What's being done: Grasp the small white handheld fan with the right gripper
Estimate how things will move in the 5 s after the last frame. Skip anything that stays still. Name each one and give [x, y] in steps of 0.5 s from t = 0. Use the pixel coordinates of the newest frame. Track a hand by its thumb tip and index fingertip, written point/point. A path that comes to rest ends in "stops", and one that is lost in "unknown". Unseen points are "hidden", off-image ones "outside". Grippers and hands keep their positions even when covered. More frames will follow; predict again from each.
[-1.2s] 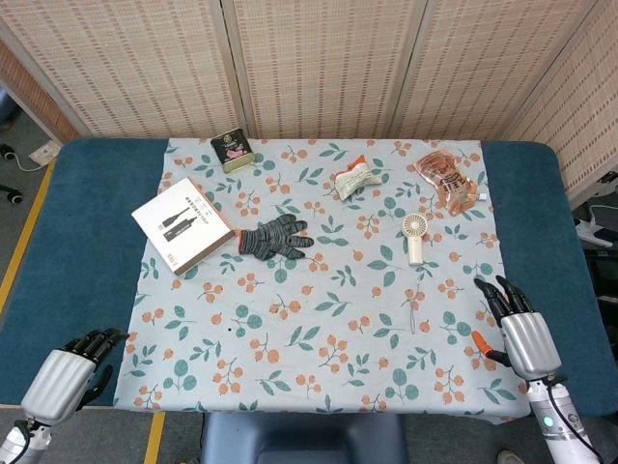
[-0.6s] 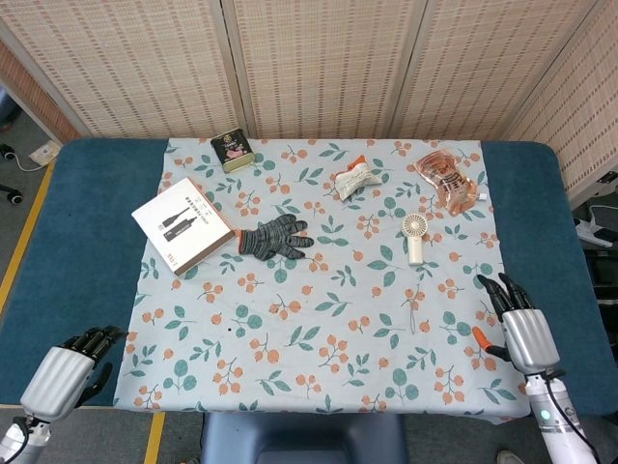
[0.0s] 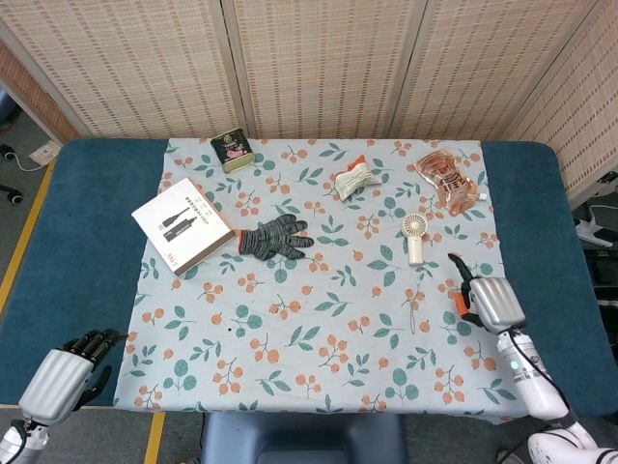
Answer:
right robot hand: [457, 295]/[450, 255] [453, 276]/[439, 248] [444, 270]/[431, 245] [436, 267]/[424, 242] [434, 265]/[422, 240] stops

